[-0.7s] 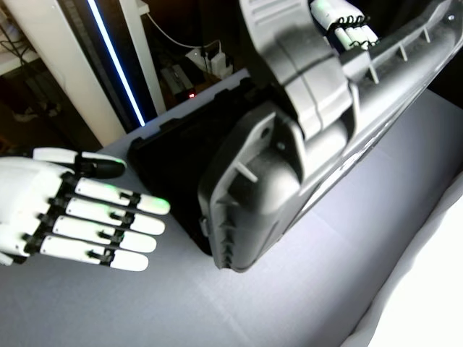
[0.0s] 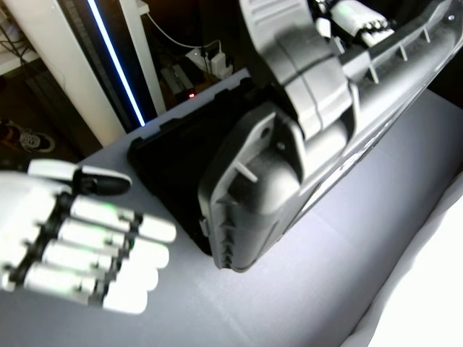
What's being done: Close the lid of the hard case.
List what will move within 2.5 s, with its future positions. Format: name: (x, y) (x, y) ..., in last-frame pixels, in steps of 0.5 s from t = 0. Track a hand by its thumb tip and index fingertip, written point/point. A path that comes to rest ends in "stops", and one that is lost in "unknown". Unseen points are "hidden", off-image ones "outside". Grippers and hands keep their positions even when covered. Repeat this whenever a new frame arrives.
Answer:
black hard case lid: (322, 130) (320, 129) (315, 126) (290, 118) (244, 122) (235, 133)
left robot hand: (130, 184)/(175, 233) (173, 201)/(231, 267) (204, 208)/(275, 286) (186, 179)/(264, 249) (164, 170)/(234, 223) (152, 166)/(215, 215)
right robot hand: (341, 56)/(391, 73) (363, 68)/(416, 102) (377, 74)/(432, 123) (358, 55)/(408, 107) (327, 34)/(380, 92) (302, 34)/(356, 83)

